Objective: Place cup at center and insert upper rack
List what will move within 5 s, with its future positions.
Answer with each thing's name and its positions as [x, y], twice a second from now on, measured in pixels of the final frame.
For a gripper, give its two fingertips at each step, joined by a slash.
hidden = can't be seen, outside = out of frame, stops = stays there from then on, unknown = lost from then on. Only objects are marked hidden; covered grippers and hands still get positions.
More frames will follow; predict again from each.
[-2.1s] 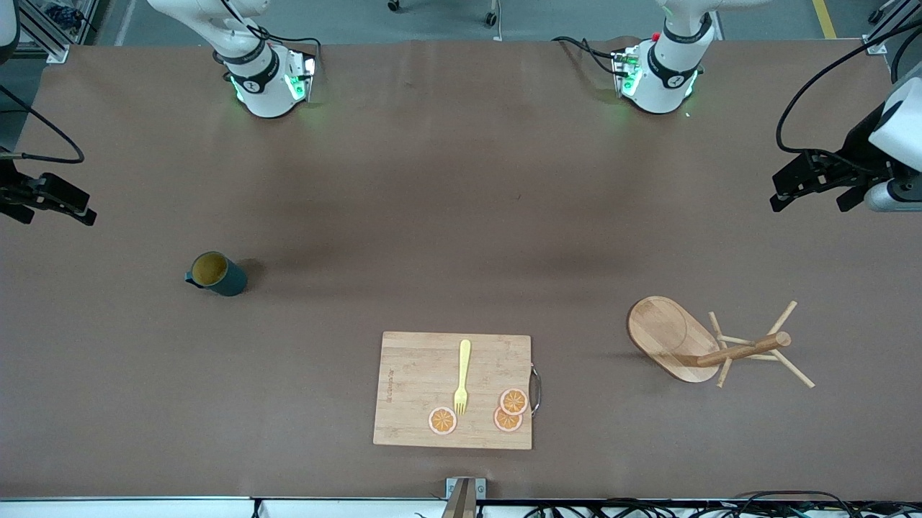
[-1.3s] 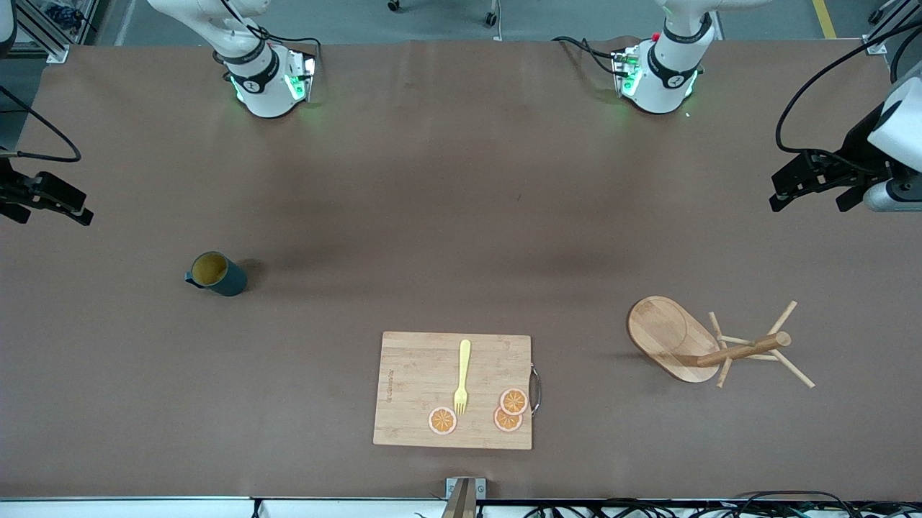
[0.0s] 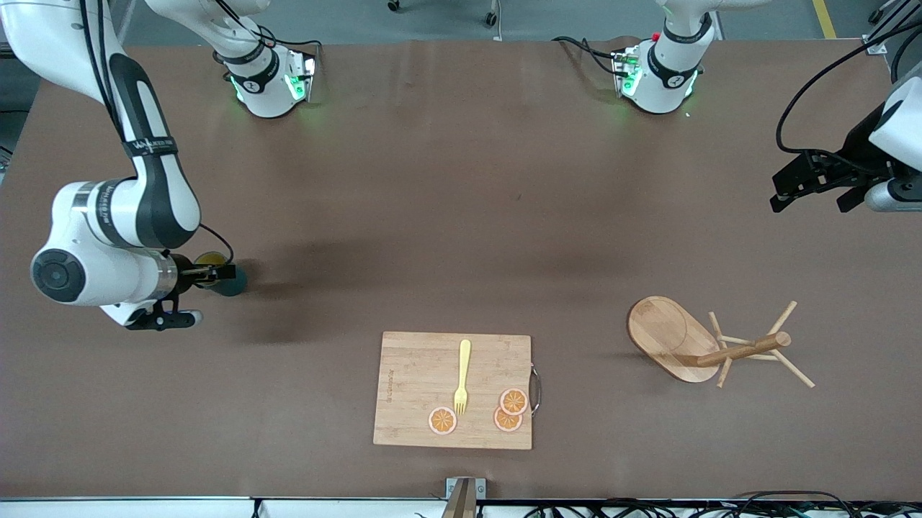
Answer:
dark teal mug: [216, 273] [216, 273] [216, 273] [216, 273] [250, 276] hidden hidden hidden hidden hidden [511, 214]
robot's left gripper: [775, 207]/[836, 207] [775, 208]/[836, 208] [775, 208]/[836, 208] [775, 208]/[836, 208] [775, 208]/[836, 208] [776, 208]/[837, 208] [775, 208]/[836, 208] [775, 208]/[836, 208] [775, 208]/[836, 208] [768, 206]/[829, 208] [714, 179]/[776, 187]
robot's right gripper: [189, 273]/[230, 271] [201, 267]/[240, 265] [213, 267]/[241, 266] [225, 267]/[226, 267] [243, 263]/[245, 263] [382, 242]/[384, 241] [483, 231]/[485, 231] [519, 203]/[521, 203] [523, 210]/[532, 211] [479, 220]/[519, 229] [258, 252]/[309, 266]

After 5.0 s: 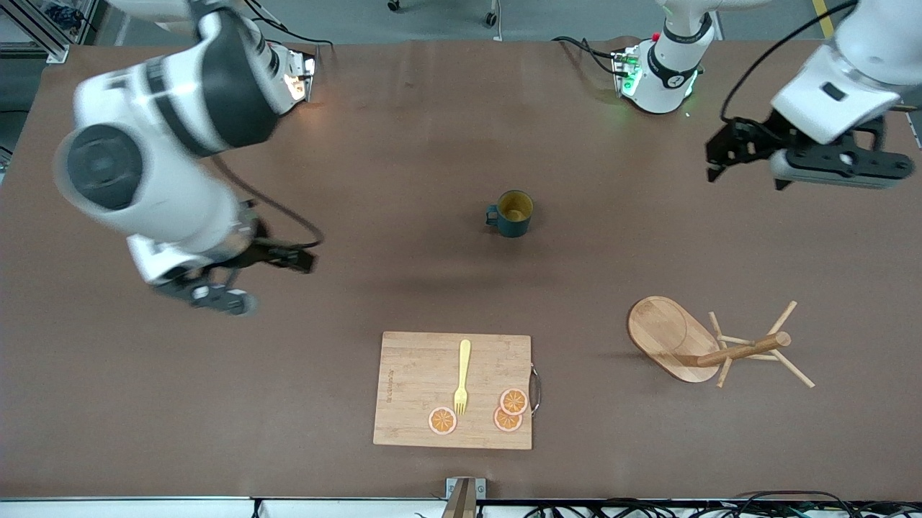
robot's left gripper: [712, 178]/[774, 186] [597, 134]/[655, 138] [479, 118]/[531, 118] [432, 128]/[476, 120] [425, 146]/[463, 137] [443, 165]/[479, 157] [451, 189]/[486, 181] [458, 198]/[491, 190] [465, 212]/[495, 206] [460, 218]/[488, 212] [463, 224]/[491, 218]
robot's right gripper: [253, 253]/[304, 266] [90, 271]/[143, 278] [18, 239]/[76, 247] [24, 236]/[80, 243] [32, 217]/[89, 222] [22, 210]/[81, 213] [20, 203]/[81, 205] [31, 199]/[93, 200] [59, 199]/[121, 196] [50, 201]/[113, 199] [48, 215]/[110, 213]

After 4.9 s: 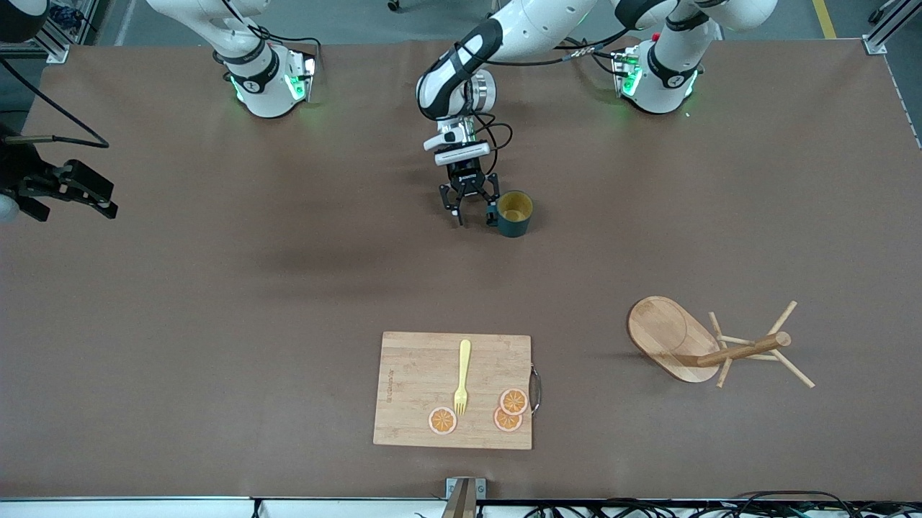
dark teal mug: [511, 214] [504, 212] [496, 213] [491, 207] [493, 200] [530, 231] [552, 242] [596, 259] [647, 286] [678, 308] [692, 320]
robot's left gripper: [463, 224]/[491, 218] [471, 226]/[484, 223] [476, 226]/[477, 225] [462, 220]/[464, 220] [455, 209]/[456, 208] [489, 245]/[491, 244] [523, 260]/[524, 259] [584, 293]/[585, 291] [652, 322]/[652, 320] [681, 347]/[681, 345] [694, 356]/[693, 353]
robot's right gripper: [49, 215]/[111, 213] [54, 215]/[115, 214] [63, 214]/[122, 212] [67, 212]/[126, 210] [60, 212]/[119, 210] [54, 211]/[115, 210] [57, 208]/[117, 207] [60, 208]/[120, 206] [57, 208]/[117, 206] stops

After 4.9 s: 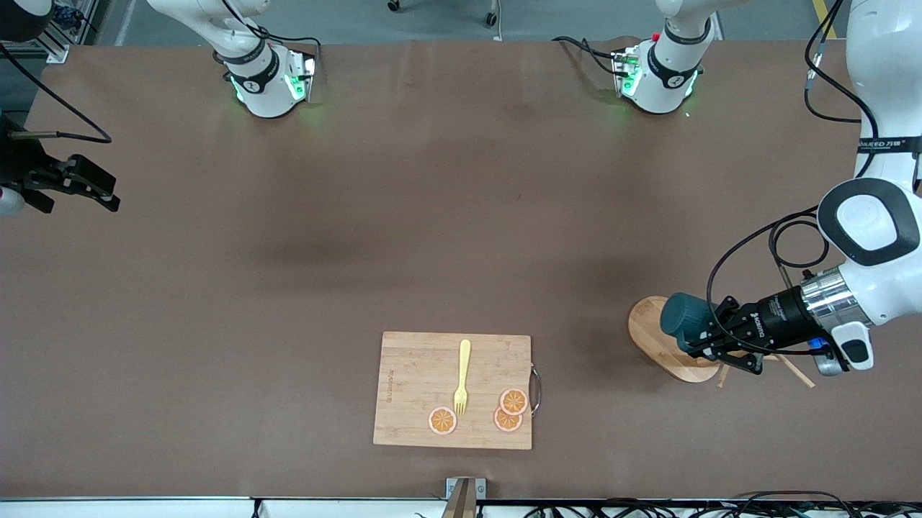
dark teal mug: [687, 318] [708, 324] [712, 326] [713, 338] stops
robot's left gripper: [690, 354]/[690, 352] [714, 360]/[713, 358] [720, 363]/[719, 360] [725, 367]/[722, 358] [755, 385]/[740, 344] [787, 329]/[784, 287] [806, 239]/[839, 218] [811, 213]/[861, 207] [819, 211]/[876, 208] [820, 211]/[878, 208] [810, 212]/[868, 211]

